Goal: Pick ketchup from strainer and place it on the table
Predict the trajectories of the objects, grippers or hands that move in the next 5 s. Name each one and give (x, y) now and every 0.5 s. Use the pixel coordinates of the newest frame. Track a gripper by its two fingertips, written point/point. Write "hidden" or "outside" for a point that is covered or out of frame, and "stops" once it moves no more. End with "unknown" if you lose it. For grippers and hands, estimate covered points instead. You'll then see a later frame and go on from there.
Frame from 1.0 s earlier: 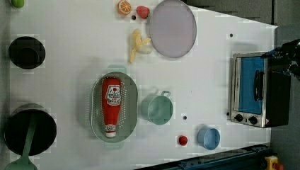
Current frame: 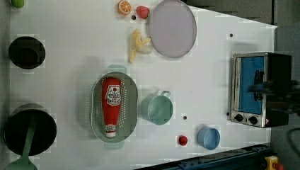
red ketchup bottle: (112, 104) (112, 104) (112, 104) (112, 104) (112, 104) (111, 101) (111, 98) (127, 98) (153, 88) (194, 66) (239, 63)
green oval strainer: (114, 107) (114, 107) (114, 107) (114, 107) (114, 107) (114, 104) (114, 101) stops
robot gripper: (248, 88)/(255, 90) (192, 103)/(199, 107) (136, 118)/(142, 123) (120, 113)/(126, 117) (111, 115)/(117, 117) (108, 111)/(113, 113) (104, 108)/(108, 109) (119, 107)/(123, 109) (144, 98)/(148, 102) (188, 75)/(192, 78) (237, 66)/(243, 67)

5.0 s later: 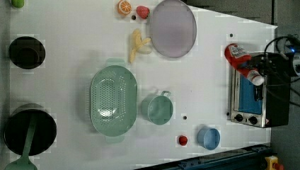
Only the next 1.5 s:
red ketchup bottle: (242, 62) (228, 71) (213, 80) (198, 89)
robot gripper: (240, 65)/(247, 66) (226, 73)/(231, 74) (211, 80)/(216, 81) (197, 88)/(200, 89)

